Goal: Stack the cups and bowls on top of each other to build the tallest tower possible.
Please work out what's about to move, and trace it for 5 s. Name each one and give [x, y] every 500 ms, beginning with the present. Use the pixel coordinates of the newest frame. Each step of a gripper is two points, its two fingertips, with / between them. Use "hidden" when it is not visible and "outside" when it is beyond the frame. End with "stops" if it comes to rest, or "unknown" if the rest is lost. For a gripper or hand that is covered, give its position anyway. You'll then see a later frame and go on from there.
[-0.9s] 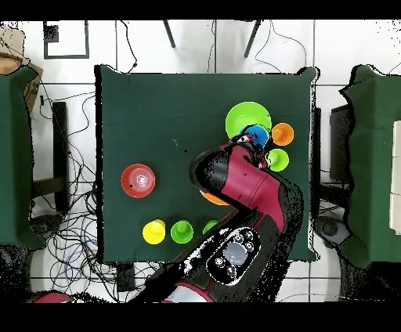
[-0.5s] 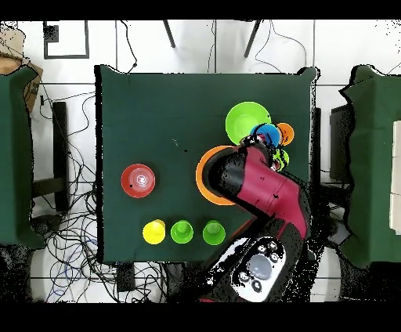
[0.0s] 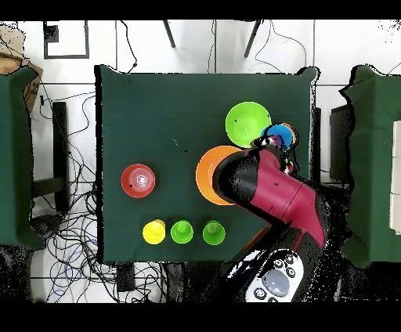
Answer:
blue cup: [279, 137] [269, 137] [269, 138] [268, 138] [271, 135] [276, 133] stops
gripper: [289, 148]/[289, 148] [283, 148]/[283, 148] [281, 149]/[281, 149] [283, 149]/[283, 149] [282, 146]/[282, 146] [287, 144]/[287, 144] stops

